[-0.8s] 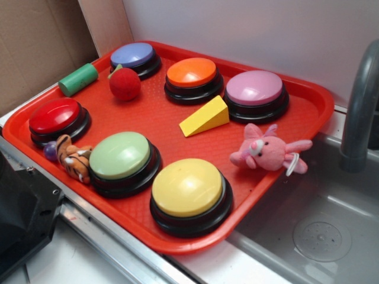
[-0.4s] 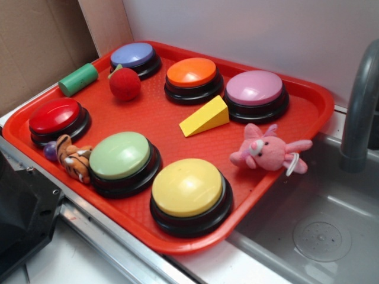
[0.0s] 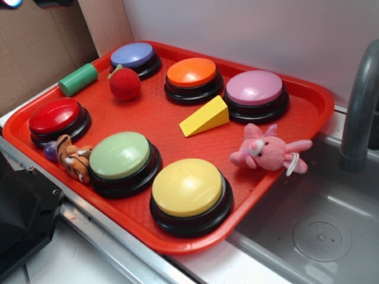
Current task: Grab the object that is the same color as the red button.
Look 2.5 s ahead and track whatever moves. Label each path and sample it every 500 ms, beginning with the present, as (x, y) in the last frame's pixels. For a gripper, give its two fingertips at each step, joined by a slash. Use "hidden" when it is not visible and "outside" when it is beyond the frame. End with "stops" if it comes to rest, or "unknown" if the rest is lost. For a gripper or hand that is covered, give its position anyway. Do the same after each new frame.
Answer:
red plush apple: (125, 83) (125, 83) (125, 83) (125, 83) (125, 83) (110, 73)
robot's right gripper: (18, 9)/(60, 7) (62, 37)/(111, 31) (82, 66)/(125, 56) (102, 87)/(141, 76) (108, 93)/(142, 83) (104, 72)/(131, 68)

